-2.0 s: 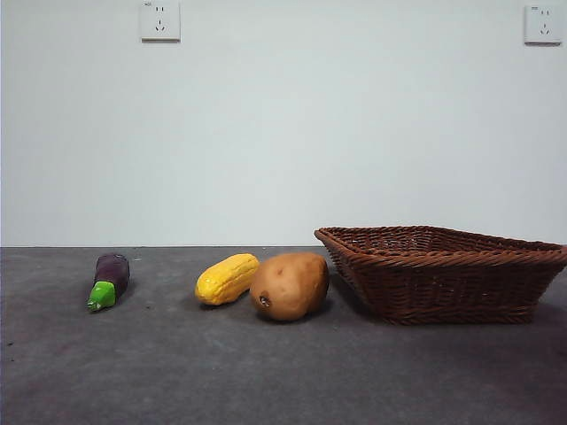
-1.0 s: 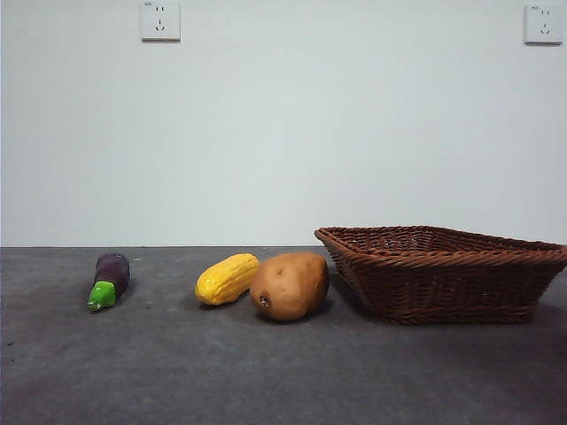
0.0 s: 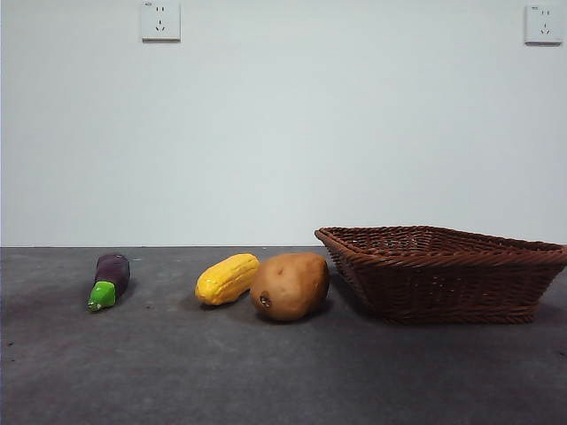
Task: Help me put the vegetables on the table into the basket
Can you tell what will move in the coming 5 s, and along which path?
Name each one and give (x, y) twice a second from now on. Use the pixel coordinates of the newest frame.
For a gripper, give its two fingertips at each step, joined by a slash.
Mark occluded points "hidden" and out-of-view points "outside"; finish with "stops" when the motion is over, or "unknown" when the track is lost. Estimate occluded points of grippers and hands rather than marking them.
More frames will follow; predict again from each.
brown wicker basket: (442, 274) (442, 274) (442, 274) (442, 274) (442, 274) (443, 255) (467, 185) (470, 153) (470, 154) (475, 157) (486, 165)
yellow corn cob: (227, 279) (227, 279) (227, 279) (227, 279) (227, 279) (227, 279) (227, 279) (227, 279) (224, 279) (239, 235) (321, 106)
left gripper: outside (0, 102)/(56, 93) (0, 152)/(61, 144) (0, 181)/(57, 174) (0, 185)/(54, 178) (76, 173)/(102, 177) (179, 207)/(245, 190) (187, 265)/(255, 259) (197, 271)/(250, 271) (222, 234)/(256, 237) (300, 111)/(336, 99)
right gripper: outside outside (544, 144)/(565, 173) (451, 188)/(528, 222) (468, 252)/(509, 254) (482, 229)/(493, 227) (513, 156)/(525, 153) (526, 121)/(538, 117) (528, 122)/(539, 118) (532, 125)/(543, 120) (538, 131)/(550, 125)

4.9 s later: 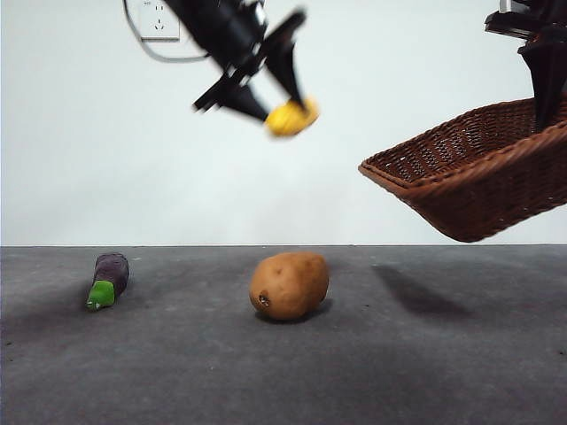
brown wicker basket: (489, 166) (479, 162) (454, 148) (487, 167) (521, 165) (520, 165) (516, 164) (487, 162) (456, 154) (451, 160) (453, 164)
yellow corn cob: (292, 118) (391, 78) (373, 155) (417, 174) (453, 173) (452, 172) (447, 171) (414, 169) (371, 164) (362, 173) (365, 178)
brown potato: (289, 286) (289, 286) (289, 286) (289, 286) (289, 286) (290, 287) (303, 266) (379, 86) (410, 116) (407, 162) (401, 175)
left gripper: (270, 120)/(305, 110) (371, 91)/(411, 73) (352, 144)/(420, 99) (260, 122)/(329, 91) (252, 211)/(322, 194) (259, 254)/(328, 253) (278, 264)/(335, 268) (346, 102)/(414, 74) (375, 124)/(456, 100) (263, 123)/(333, 100) (106, 177)/(173, 168)
right gripper: (542, 133)/(554, 127) (527, 127)/(539, 121) (496, 111)/(509, 106) (543, 132)/(555, 126) (565, 135)/(565, 128) (565, 135)/(565, 128) (564, 134)/(565, 128) (543, 128)/(553, 122) (499, 120)/(512, 115) (492, 125)/(505, 119) (495, 128)/(508, 122)

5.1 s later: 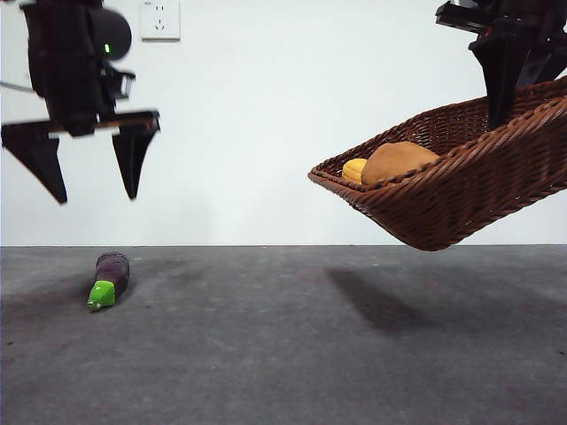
brown wicker basket: (453, 164) (453, 164) (451, 164) (433, 143) (413, 129) (411, 128) (431, 186) (445, 268) stops
yellow corn cob: (365, 178) (365, 178) (362, 175) (340, 158) (322, 140) hidden (345, 189) (368, 249) stops
brown potato: (401, 175) (403, 176) (401, 177) (371, 149) (356, 135) (354, 134) (372, 187) (396, 260) stops
purple eggplant with green stem: (109, 281) (112, 273) (131, 234) (294, 82) (374, 70) hidden (406, 178) (427, 256) stops
left gripper: (64, 203)/(133, 198) (83, 270)/(146, 269) (129, 227)/(161, 227) (284, 79)/(326, 69) (362, 85)/(397, 61) (359, 87)/(419, 8) outside outside outside outside outside
right gripper: (495, 128)/(508, 122) (495, 129)/(508, 123) (491, 128)/(503, 122) (473, 107)/(486, 102) (454, 96)/(467, 92) (452, 94)/(465, 90) (468, 151)/(480, 146) (485, 249)/(496, 245) (472, 189)/(531, 208) outside outside

